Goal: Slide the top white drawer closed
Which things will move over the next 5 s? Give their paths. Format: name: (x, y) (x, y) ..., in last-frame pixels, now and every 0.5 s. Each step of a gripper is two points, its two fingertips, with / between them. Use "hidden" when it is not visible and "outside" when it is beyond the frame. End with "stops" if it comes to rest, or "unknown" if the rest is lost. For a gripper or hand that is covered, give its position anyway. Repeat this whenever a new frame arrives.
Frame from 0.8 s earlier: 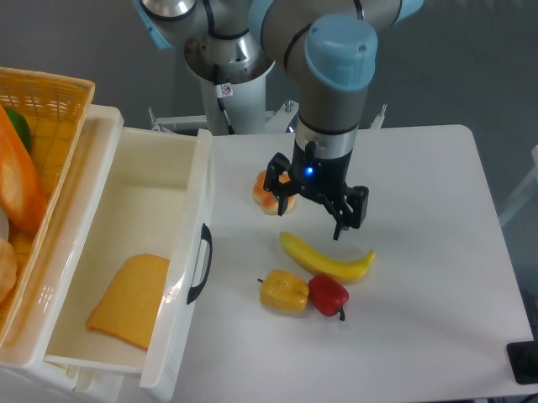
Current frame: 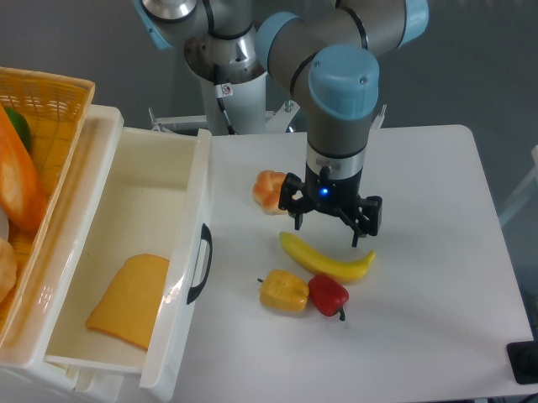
white drawer with black handle: (134, 256) (134, 256) (134, 256) (134, 256) (134, 256) (134, 256) (131, 255) (119, 254) (100, 253) (81, 251) (68, 249)
slice of toast: (130, 301) (130, 301) (130, 301) (130, 301) (130, 301) (129, 301) (127, 300) (113, 298) (93, 296) (74, 294) (64, 293)
gripper: (350, 243)/(298, 226) (353, 248)/(301, 238) (340, 256)/(290, 252) (306, 272)/(257, 264) (288, 279)/(239, 270) (278, 282)/(230, 272) (274, 281)/(225, 271) (263, 280)/(214, 269) (244, 282)/(194, 269) (227, 284)/(178, 269) (213, 284)/(165, 267)

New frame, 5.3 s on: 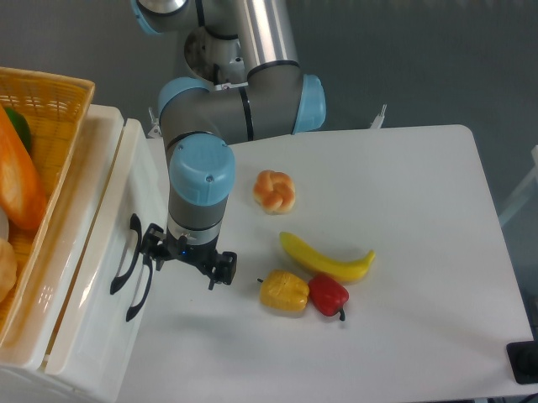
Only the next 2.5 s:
gripper: (210, 284)/(162, 266) (206, 284)/(158, 266) (208, 284)/(160, 266) (274, 285)/(225, 266) (356, 263)/(308, 243) (434, 223)/(386, 204)

